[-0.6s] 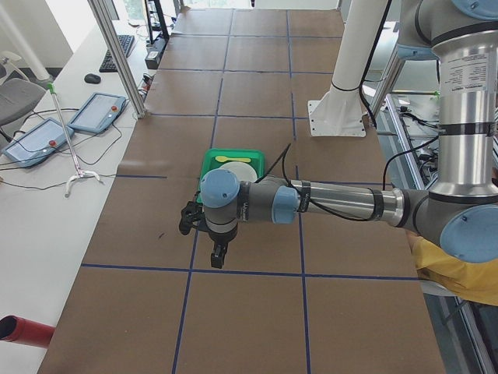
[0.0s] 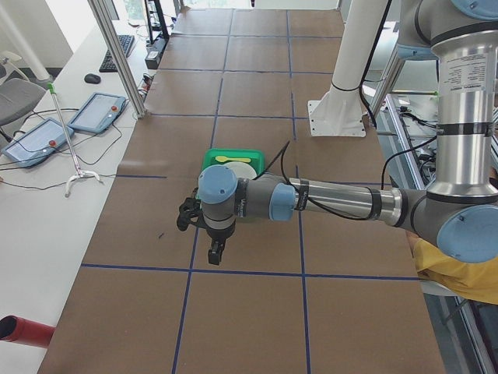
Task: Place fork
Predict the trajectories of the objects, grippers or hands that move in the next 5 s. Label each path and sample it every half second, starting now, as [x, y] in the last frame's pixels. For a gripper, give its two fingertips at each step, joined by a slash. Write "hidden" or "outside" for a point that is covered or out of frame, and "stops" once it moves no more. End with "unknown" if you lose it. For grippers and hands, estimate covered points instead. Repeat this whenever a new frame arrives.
black robot gripper: [213, 264]/[216, 259] [218, 231]/[219, 226] [222, 198]/[223, 194] [228, 185]/[228, 181] [234, 190]/[235, 186] [236, 191]/[237, 186] [238, 192]/[238, 186] [239, 192]/[240, 186] [239, 188]/[240, 183] [239, 185]/[240, 180] [237, 189]/[238, 185]

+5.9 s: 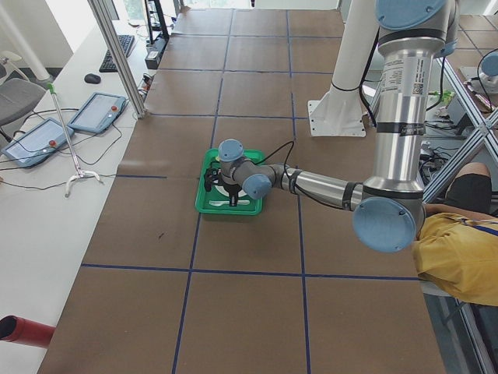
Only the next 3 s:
black robot gripper: [233, 206]/[233, 202] [232, 207]/[233, 203] [227, 211]/[228, 206] [217, 229]/[219, 223] [207, 260]/[209, 254] [204, 274]/[206, 268] [205, 275]/[208, 269]

